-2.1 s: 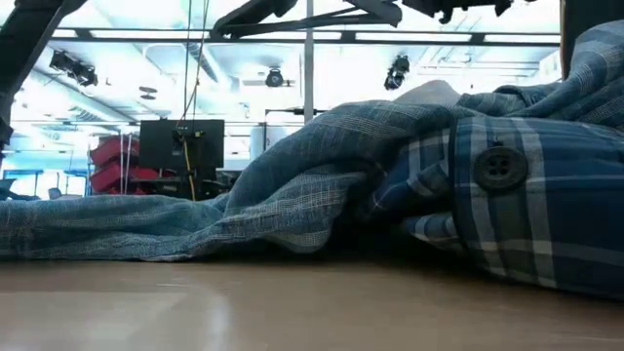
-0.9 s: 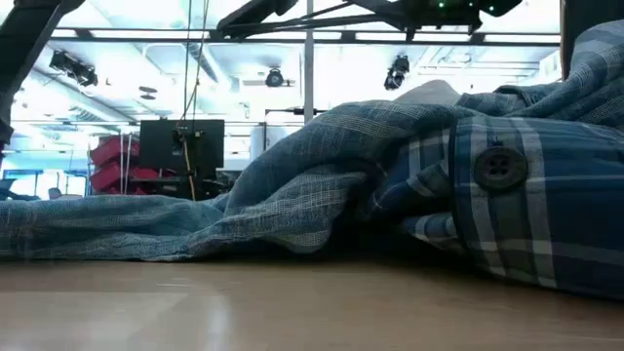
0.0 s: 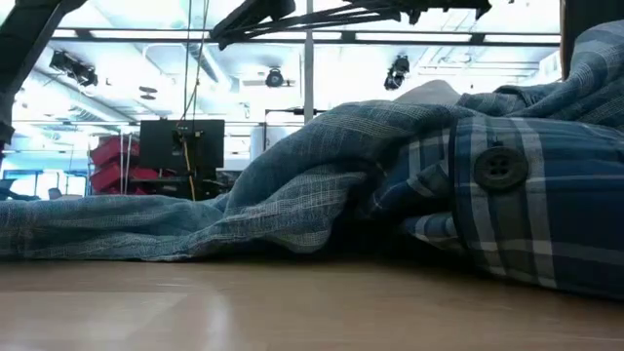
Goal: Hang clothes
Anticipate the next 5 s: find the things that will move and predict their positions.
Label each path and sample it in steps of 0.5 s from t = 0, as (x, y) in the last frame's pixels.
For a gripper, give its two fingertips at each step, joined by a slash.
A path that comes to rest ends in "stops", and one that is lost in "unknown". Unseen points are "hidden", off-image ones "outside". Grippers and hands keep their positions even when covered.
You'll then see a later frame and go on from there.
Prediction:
black clothes hanger: (302, 10) (299, 8) (284, 3) (300, 12) (302, 24) (302, 23) (304, 30) (305, 32) (305, 32) (301, 27) (307, 17)
left gripper: outside outside outside outside outside outside (294, 39)/(312, 29) (294, 42)/(312, 33) (294, 48)/(311, 42) (293, 61)/(308, 56) (286, 56)/(304, 46)

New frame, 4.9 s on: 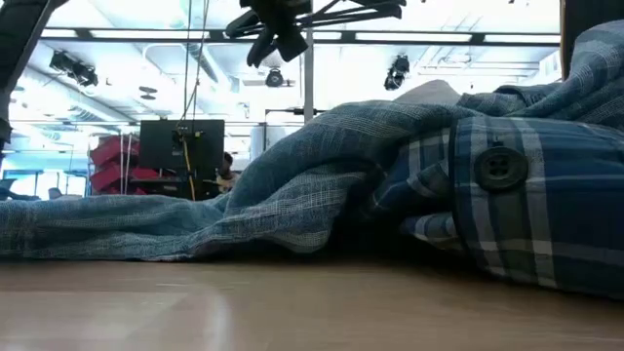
black clothes hanger: (297, 19) (348, 12) (351, 63) hidden hidden hidden hidden hidden hidden hidden hidden
black clothes hanger: (314, 10) (313, 10) (312, 10) (311, 10) (308, 8) (303, 5) (302, 5) (305, 9) (301, 9) (305, 8) (307, 7)
left gripper: (288, 59)/(305, 49) (279, 43)/(297, 33) (275, 36)/(292, 27) (273, 35)/(291, 27) (269, 34)/(287, 27) (264, 33)/(282, 28) (261, 36)/(279, 31) (261, 35)/(281, 28) (260, 35)/(281, 27) (260, 25)/(280, 19) (273, 30)/(291, 24)
right gripper: outside outside outside outside outside (390, 2)/(395, 0) (385, 3)/(389, 0) (392, 35)/(391, 22) (398, 54)/(394, 40) (395, 66)/(389, 54) (390, 71)/(382, 61)

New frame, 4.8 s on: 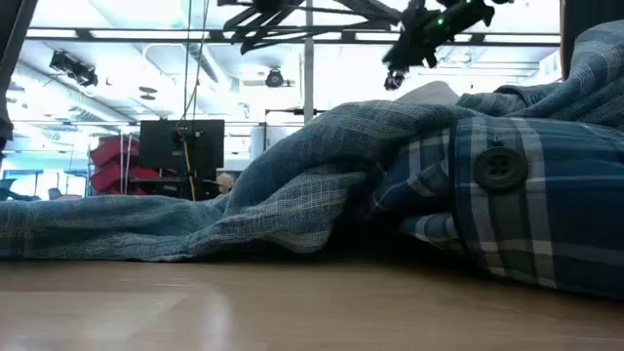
navy plaid shirt: (512, 200) (523, 192) (534, 185) (553, 175) (570, 166) stops
left gripper: (263, 15)/(283, 10) (288, 52)/(303, 47) (312, 90)/(324, 83) (323, 116)/(332, 109) (317, 122)/(327, 115) (317, 122)/(327, 115) (317, 120)/(327, 113) (327, 88)/(336, 80) (318, 43)/(330, 34) outside outside

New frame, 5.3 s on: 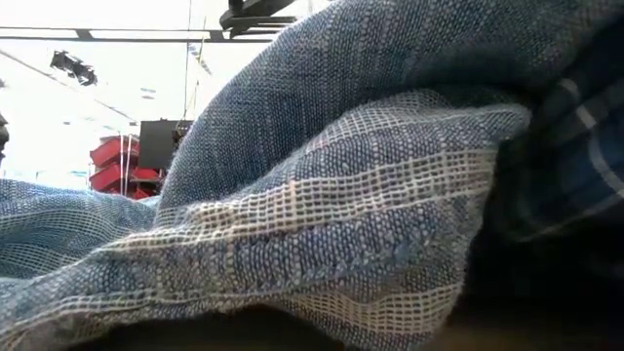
black clothes hanger: (309, 5) (309, 5) (309, 5) (309, 5) (307, 6) (295, 15) (282, 26) (269, 36) (265, 43) (265, 51) (265, 51)
left gripper: (234, 12)/(244, 4) (311, 29)/(323, 13) (339, 34)/(344, 19) (341, 46)/(348, 31) (323, 62)/(333, 47) (293, 53)/(309, 40) (262, 42)/(285, 29) (231, 30)/(261, 19) (235, 35)/(264, 32) (261, 46)/(270, 41) (261, 46)/(270, 41)

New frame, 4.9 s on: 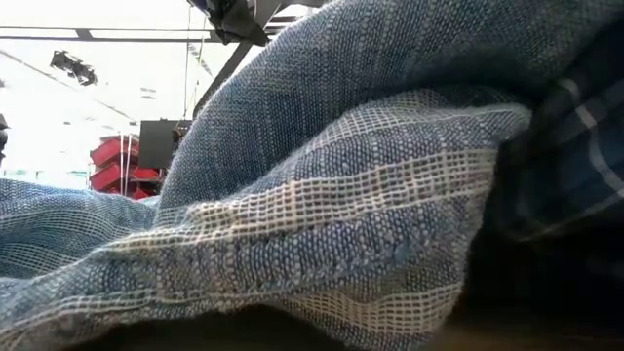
black clothes hanger: (265, 51) (265, 50) (304, 6) stops
left gripper: (261, 46)/(270, 41) (260, 47)/(268, 42) (241, 41)/(249, 41) (246, 50)/(262, 42) (260, 60)/(279, 48) (272, 68)/(291, 54) (274, 67)/(294, 53) (271, 68)/(291, 55) (246, 76)/(271, 63) (253, 59)/(273, 47) (247, 52)/(267, 49)

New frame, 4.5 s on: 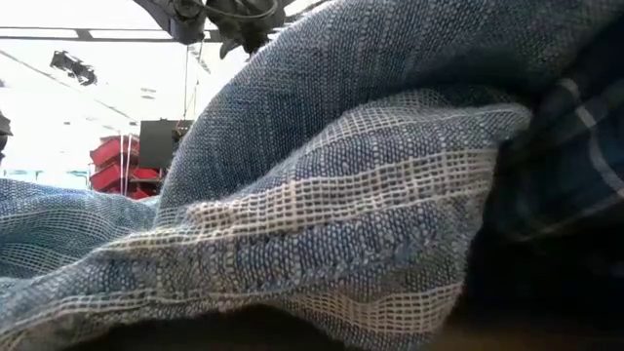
left gripper: (253, 59)/(273, 47) (247, 52)/(267, 49) (241, 45)/(261, 52) (238, 43)/(257, 53) (235, 44)/(255, 54) (234, 29)/(254, 29) (228, 20)/(246, 11) (209, 51)/(209, 51) (199, 100)/(196, 103) (196, 113)/(194, 118) (202, 121)/(200, 127)

